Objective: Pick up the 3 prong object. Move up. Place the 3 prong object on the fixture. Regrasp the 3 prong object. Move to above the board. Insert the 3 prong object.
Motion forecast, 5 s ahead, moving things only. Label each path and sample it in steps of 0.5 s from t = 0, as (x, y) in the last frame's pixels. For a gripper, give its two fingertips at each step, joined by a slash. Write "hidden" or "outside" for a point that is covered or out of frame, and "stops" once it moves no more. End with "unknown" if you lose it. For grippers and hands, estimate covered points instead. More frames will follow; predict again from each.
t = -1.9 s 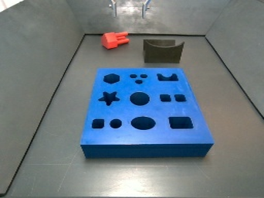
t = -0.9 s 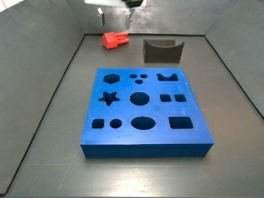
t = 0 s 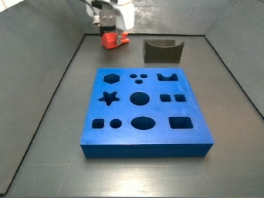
red three-prong object: (114, 40) (113, 40) (112, 39) (112, 35) (112, 28) (112, 19) (110, 11) (109, 3) (114, 2) (124, 4) (134, 6)
gripper: (119, 44)/(104, 37) (113, 46)/(108, 42) (111, 46)/(106, 42) (112, 44)/(106, 40) (112, 34)/(106, 31) (113, 24)/(106, 21) (112, 12)/(105, 9) outside (121, 3)/(111, 2) (131, 7)/(119, 7) (141, 10)/(129, 10)

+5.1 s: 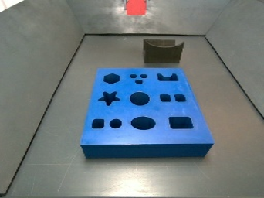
red three-prong object: (136, 7) (146, 3) (154, 2) (162, 2) (165, 14) (165, 33) (165, 40) stops
gripper: (144, 10)/(131, 10) (153, 6)/(140, 7) (162, 5)/(149, 6) (171, 5)/(157, 6) (173, 17)/(160, 17) (171, 37)/(160, 37) (171, 44)/(160, 44) (179, 38)/(154, 38) (183, 20)/(156, 20) (190, 2)/(159, 0) (190, 2)/outside

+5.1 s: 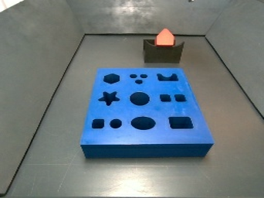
red three-prong object: (165, 40) (165, 40) (165, 40) (165, 40) (165, 40) (165, 40) (165, 40) (165, 40) (165, 40) (166, 29) (167, 15)
gripper: (190, 2)/outside (188, 2)/outside (187, 0)/outside outside outside (182, 1)/outside (177, 21)/(151, 20) (174, 36)/(150, 36) (169, 44)/(156, 44) (170, 35)/(158, 36) (173, 18)/(159, 19)

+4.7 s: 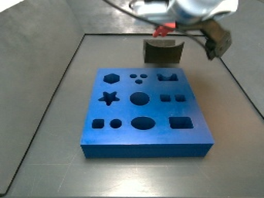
red three-prong object: (166, 24) (168, 9) hidden hidden hidden hidden (132, 0) (131, 0) (132, 2) (137, 10) (145, 23)
gripper: (171, 29)/(159, 30) (174, 9)/(160, 10) outside outside outside outside outside outside outside (150, 9)/(131, 5) (156, 27)/(140, 22)

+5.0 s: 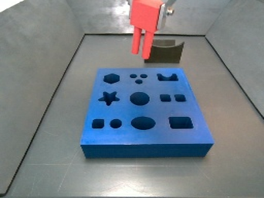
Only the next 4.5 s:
red three-prong object: (145, 23) (141, 28) (139, 35) (137, 42) (141, 47) (142, 53) (142, 55) (138, 55) (137, 56) (137, 64)
gripper: (156, 27)/(140, 22) (150, 33)/(136, 27) (147, 38)/(133, 31) (145, 48)/(133, 40) (148, 52)/(138, 44) (149, 58)/(140, 51) (148, 59)/(139, 52) (142, 60)/(133, 52) (145, 62)/(136, 54) (144, 69)/(135, 61)

